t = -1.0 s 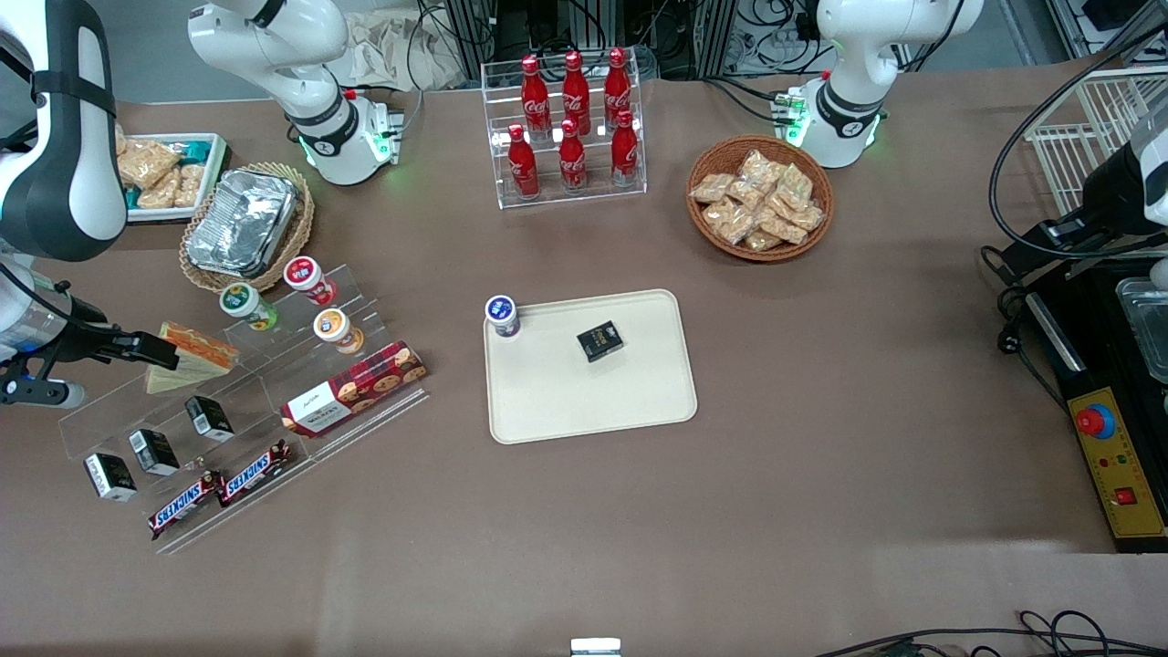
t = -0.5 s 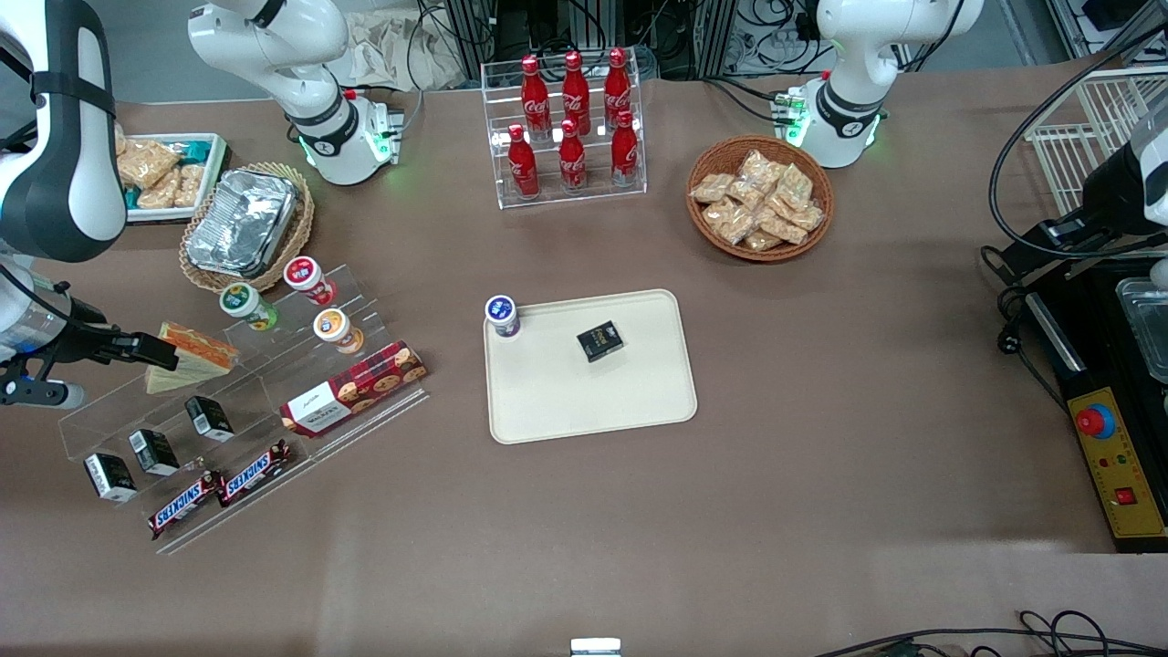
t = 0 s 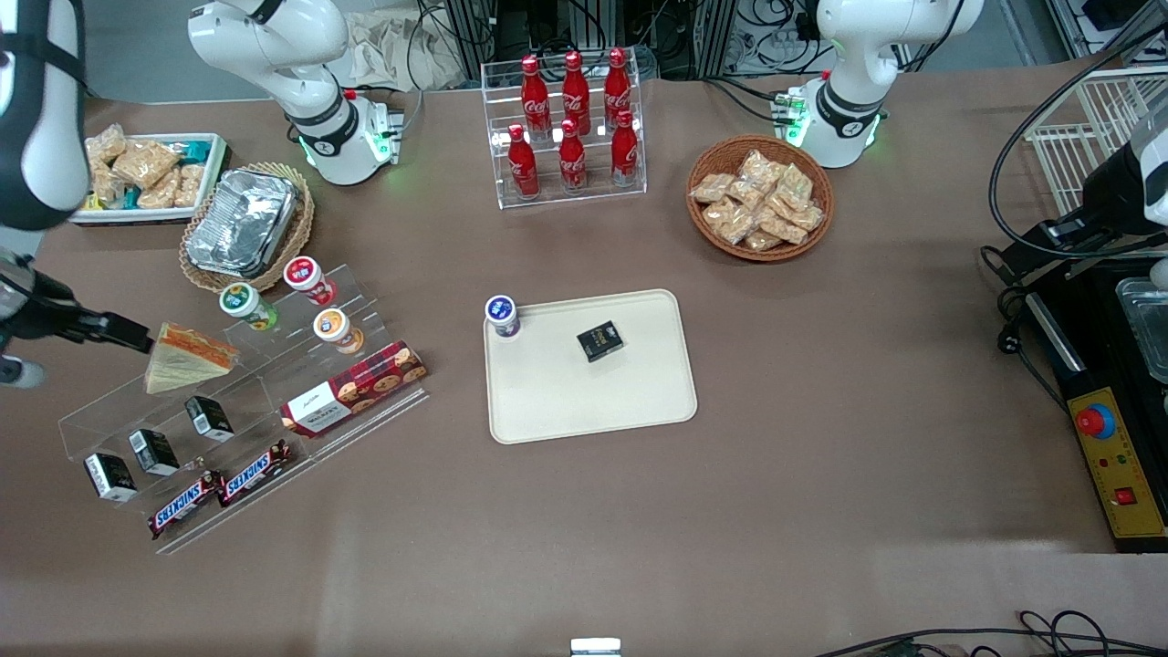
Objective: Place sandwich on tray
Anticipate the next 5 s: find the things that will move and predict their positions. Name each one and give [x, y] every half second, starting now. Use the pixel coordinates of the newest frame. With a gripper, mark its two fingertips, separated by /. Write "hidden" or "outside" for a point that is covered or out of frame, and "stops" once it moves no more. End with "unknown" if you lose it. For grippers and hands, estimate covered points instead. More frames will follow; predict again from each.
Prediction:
triangular sandwich: [188, 358] [188, 358] [188, 358] [188, 358] [188, 358] [188, 358] [176, 362] [160, 366] [145, 371] [158, 377] [210, 390]
gripper: [87, 336]/[147, 346] [57, 305]/[101, 330] [102, 304]/[125, 346] [121, 310]/[134, 359] [149, 320]/[155, 368] [166, 328]/[172, 376] [175, 344]/[175, 376] [171, 358]/[171, 373] [138, 359]/[141, 373] [105, 351]/[115, 361] [188, 370]/[206, 371]

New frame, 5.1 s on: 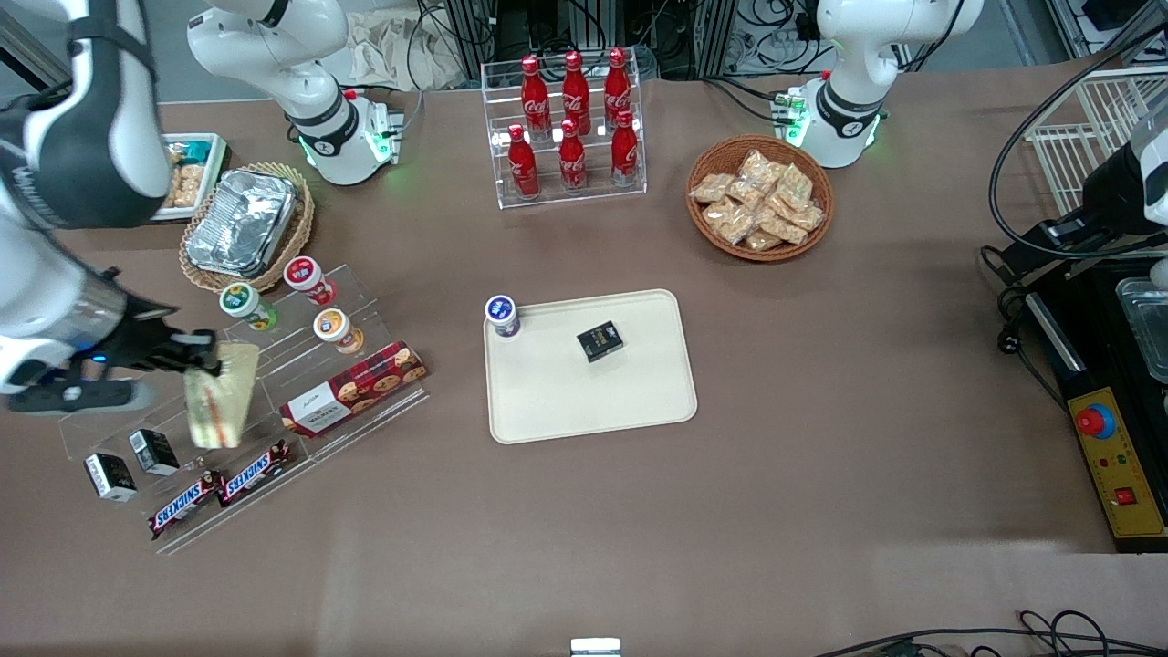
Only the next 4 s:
triangular sandwich: [221, 392] [342, 405] [460, 408] [546, 395] [573, 391] stops
gripper: [204, 370]/[222, 368] [306, 388]/[322, 376] [426, 396]/[438, 383] [526, 384]/[533, 371] [557, 381]/[565, 364] [501, 407]/[538, 370] [367, 417]/[426, 388] [257, 385]/[325, 373] [175, 360]/[243, 357]

